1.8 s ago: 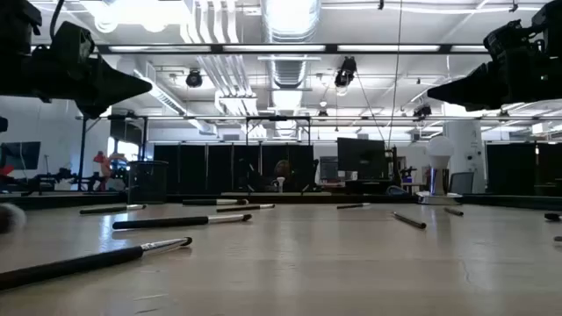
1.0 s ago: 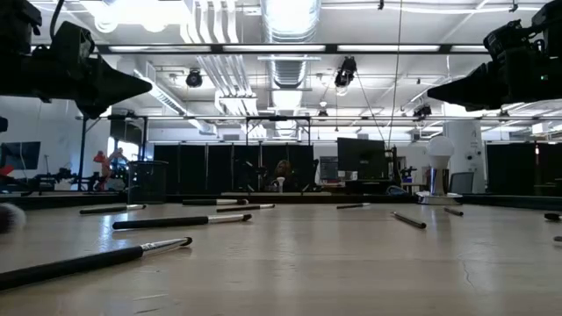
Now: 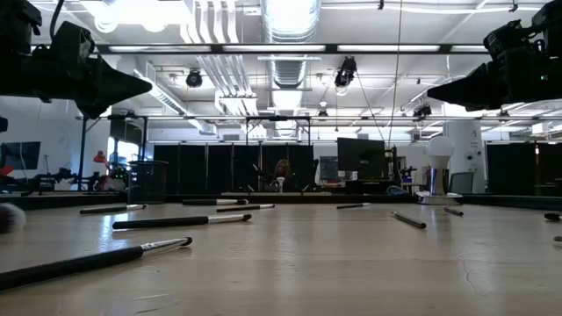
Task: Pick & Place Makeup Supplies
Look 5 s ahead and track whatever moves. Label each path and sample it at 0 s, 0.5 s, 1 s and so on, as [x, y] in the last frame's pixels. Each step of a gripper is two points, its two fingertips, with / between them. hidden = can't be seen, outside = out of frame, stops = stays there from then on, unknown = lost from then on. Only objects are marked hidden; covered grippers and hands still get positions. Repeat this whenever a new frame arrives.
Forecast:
robot's right gripper: [429, 95]/[429, 95] [429, 95]/[429, 95] [429, 95]/[429, 95] [429, 95]/[429, 95] [429, 95]/[429, 95] [429, 95]/[429, 95] [429, 95]/[429, 95] [429, 95]/[429, 95] [429, 95]/[429, 95] [428, 89]/[428, 89] [428, 67]/[428, 67]

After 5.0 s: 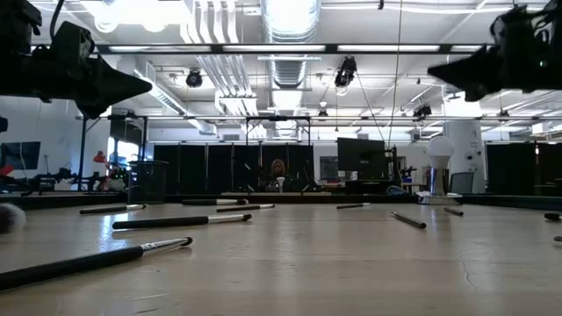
thin black makeup brush: [453, 212] [453, 212] [453, 212] [453, 212] [453, 212] [453, 212] [453, 212] [453, 212] [455, 211] [467, 210] [479, 211]
robot's right gripper: [428, 67]/[428, 67] [426, 57]/[426, 57] [399, 64]/[399, 64] [370, 74]/[370, 74] [340, 92]/[340, 92] [311, 116]/[311, 116] [343, 153]/[343, 153] [434, 181]/[434, 181] [437, 202]/[445, 204] [430, 210]/[433, 210] [434, 210]/[434, 210]

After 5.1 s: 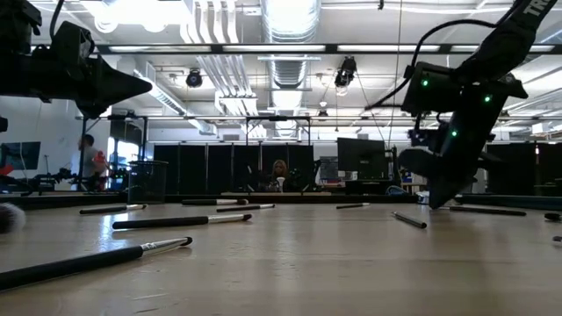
thin black makeup brush: [481, 211] [434, 193] [378, 167] [336, 137] [303, 108] [289, 66] [285, 67] [262, 85] [217, 101] [175, 113] [160, 136]
robot's left gripper: [148, 98]/[148, 98] [150, 82]/[150, 82] [157, 89]/[157, 88] [177, 76]/[175, 67] [229, 61]/[228, 52] [276, 38]/[276, 28] [295, 27]/[295, 20] [280, 48]/[281, 47] [222, 71]/[222, 71] [171, 100]/[172, 100] [160, 122]/[161, 122]
robot's right gripper: [432, 208]/[432, 208] [389, 173]/[389, 173] [352, 139]/[352, 139] [320, 97]/[320, 97] [289, 57]/[289, 57] [284, 15]/[284, 15] [285, 1]/[285, 1] [284, 14]/[285, 18] [287, 58]/[287, 58] [291, 79]/[291, 79] [292, 76]/[292, 76]

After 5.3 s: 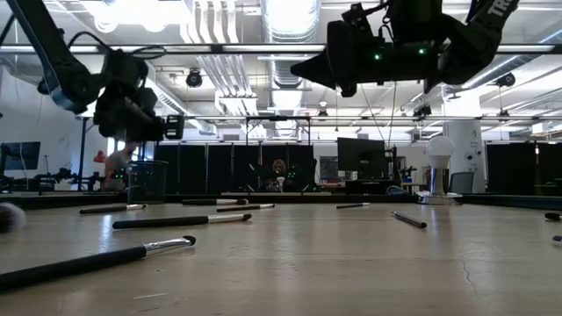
thin black makeup brush: [155, 154] [150, 169] [146, 177] stops
large fluffy powder brush: [9, 218] [9, 218] [9, 218] [9, 218] [9, 218] [10, 218] [13, 218] [32, 183] [104, 132] [188, 79] [232, 61]
robot's left gripper: [159, 138]/[161, 139] [156, 133]/[162, 134] [170, 130]/[170, 130] [147, 139]/[147, 139] [117, 153]/[118, 152] outside outside/[2, 226] [53, 184]/[53, 184] [162, 67]/[162, 67] [202, 49]/[202, 49] [243, 30]/[243, 30]
robot's right gripper: [290, 70]/[290, 70] [287, 62]/[287, 62] [287, 68]/[287, 68] [288, 79]/[288, 79] [286, 107]/[286, 107] [288, 98]/[288, 98] [289, 97]/[289, 97] [289, 94]/[289, 94] [286, 90]/[286, 90] [248, 72]/[249, 80] [232, 71]/[241, 91]

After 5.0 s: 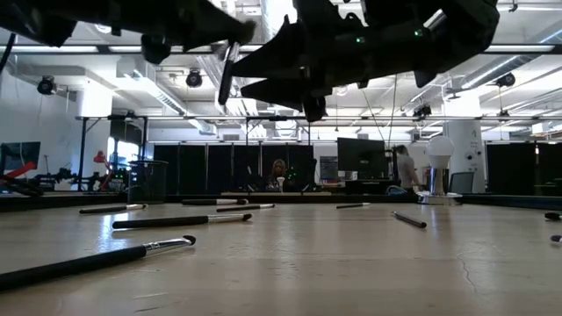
large fluffy powder brush: [232, 61] [256, 55] [260, 53] [263, 51] [266, 49] [264, 45] [263, 44] [262, 44] [259, 38] [234, 49] [192, 87]
robot's left gripper: [243, 30]/[243, 30] [264, 20]/[264, 20] [254, 8]/[257, 3] [245, 39]/[253, 29] [253, 38]/[263, 26] [261, 31]/[270, 18] [266, 28]/[275, 16] [267, 33]/[276, 22] [271, 19]/[275, 14] [246, 28]/[251, 26] [191, 90]/[196, 89]
robot's right gripper: [232, 71]/[241, 91] [234, 68]/[241, 83] [239, 73]/[240, 75] [253, 74]/[255, 76] [251, 68]/[253, 70] [248, 62]/[250, 64] [247, 61]/[249, 63] [246, 60]/[248, 62] [243, 57]/[249, 64] [244, 78]/[254, 85] [253, 89]/[255, 90]

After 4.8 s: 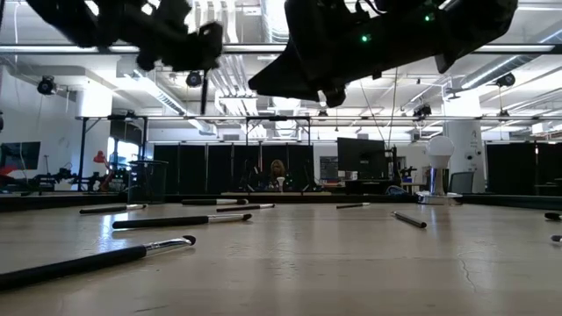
large fluffy powder brush: [207, 70] [169, 111] [158, 135] [150, 152] [149, 166] [153, 173] stops
robot's left gripper: [210, 68]/[214, 68] [169, 106]/[174, 106] [161, 126]/[166, 126] [152, 141]/[157, 140] [151, 152]/[156, 152] [149, 155]/[163, 154] [150, 136]/[162, 135] [189, 120]/[189, 120] [153, 144]/[154, 144] [134, 176]/[141, 177] [139, 189]/[147, 191]
robot's right gripper: [250, 86]/[256, 90] [254, 90]/[254, 90] [254, 89]/[254, 89] [254, 88]/[254, 88] [254, 86]/[254, 86] [254, 86]/[254, 86] [254, 88]/[254, 88] [279, 115]/[279, 115] [316, 144]/[316, 144] stops

